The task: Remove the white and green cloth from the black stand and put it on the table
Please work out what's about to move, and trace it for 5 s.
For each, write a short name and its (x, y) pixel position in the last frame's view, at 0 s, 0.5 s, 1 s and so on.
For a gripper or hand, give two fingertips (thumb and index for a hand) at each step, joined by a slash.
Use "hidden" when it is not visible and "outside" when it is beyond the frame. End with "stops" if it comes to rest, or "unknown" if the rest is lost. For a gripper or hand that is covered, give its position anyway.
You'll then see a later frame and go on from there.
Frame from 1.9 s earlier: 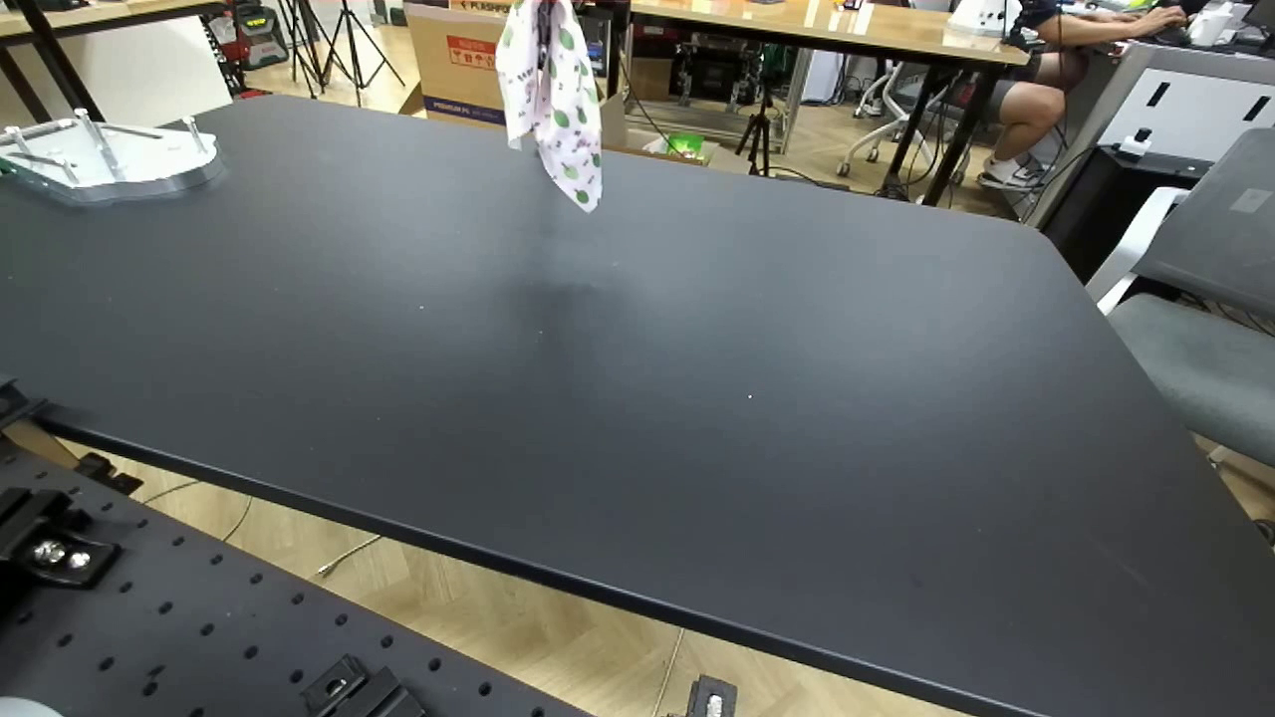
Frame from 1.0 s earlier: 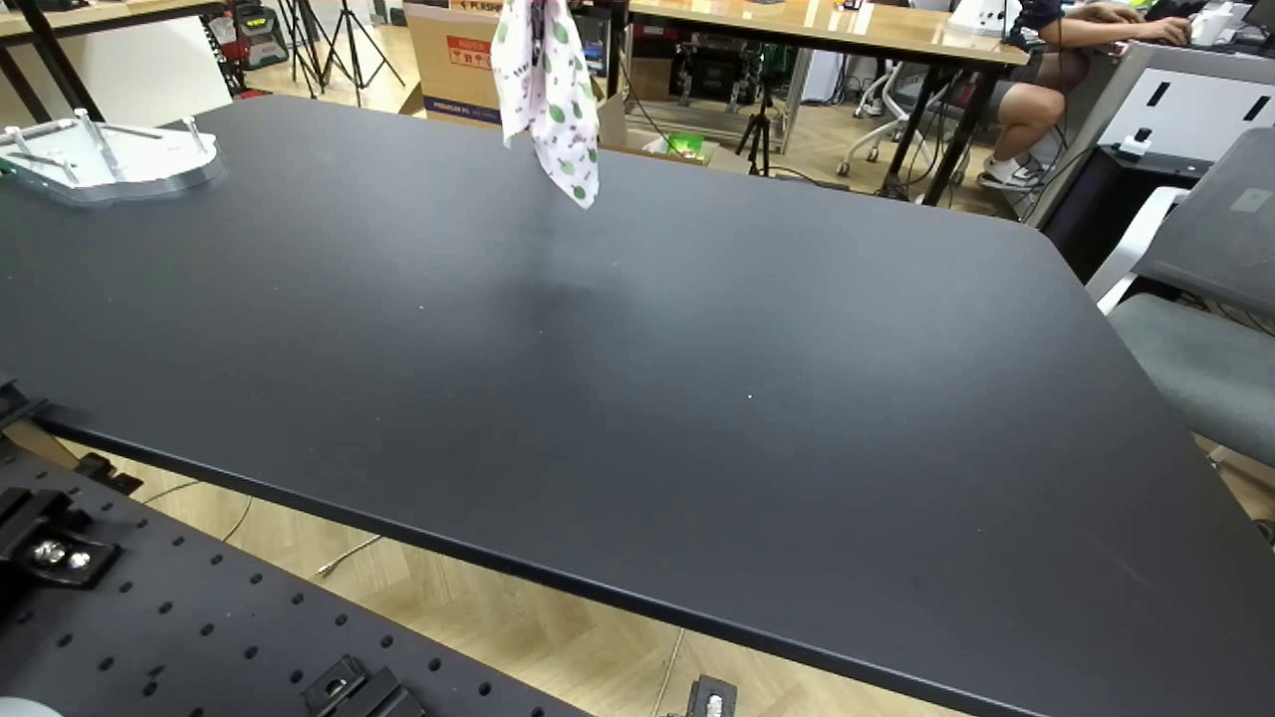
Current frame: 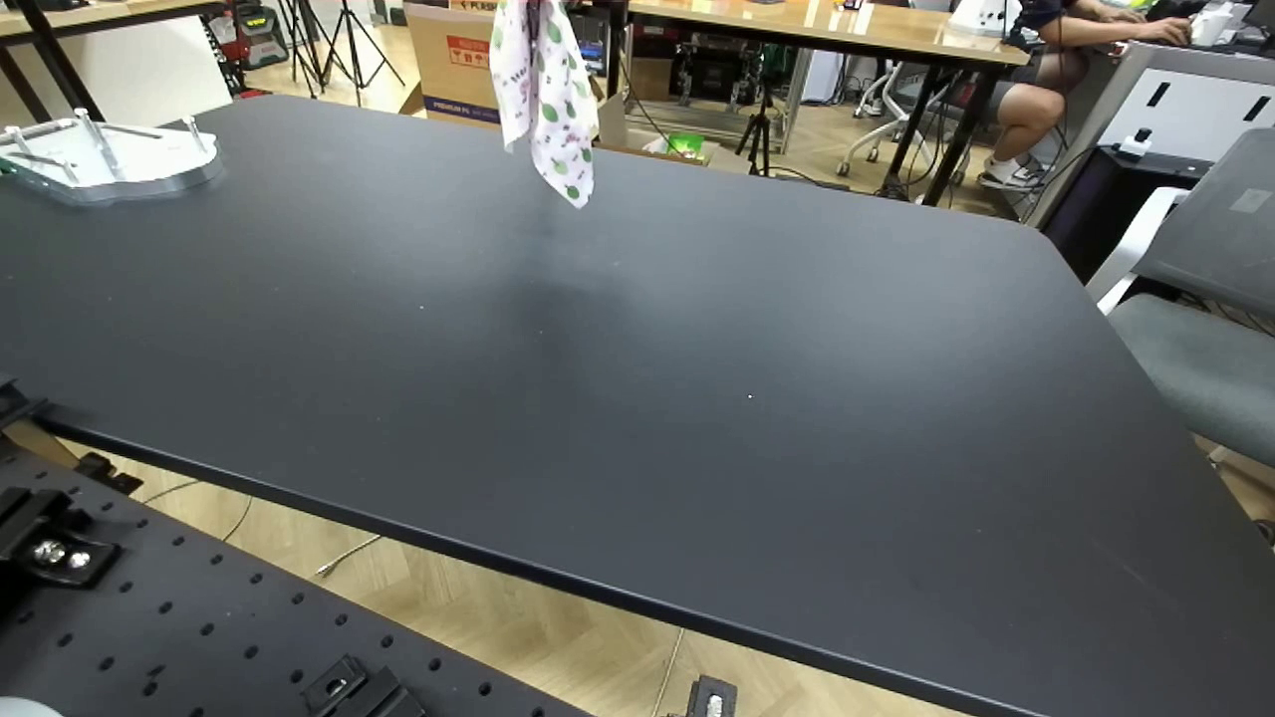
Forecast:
white and green patterned cloth: (546, 86) (546, 86) (546, 86) (546, 86) (549, 86) (542, 66) (516, 70) (512, 129) (547, 201) (536, 287) (532, 305)
black robot gripper: outside outside outside outside outside outside outside outside (524, 92)/(538, 90) (496, 119)/(551, 115) (433, 99)/(534, 101)
human hand on the right: (1175, 40)/(1191, 30) (1175, 40)/(1191, 30) (1175, 40)/(1191, 30) (1175, 40)/(1191, 30) (1175, 40)/(1191, 30) (1151, 29)/(1165, 25) (1137, 24)/(1151, 24) (1141, 20)/(1155, 16) (1171, 36)/(1187, 28) (1175, 38)/(1191, 30) (1162, 29)/(1178, 22)

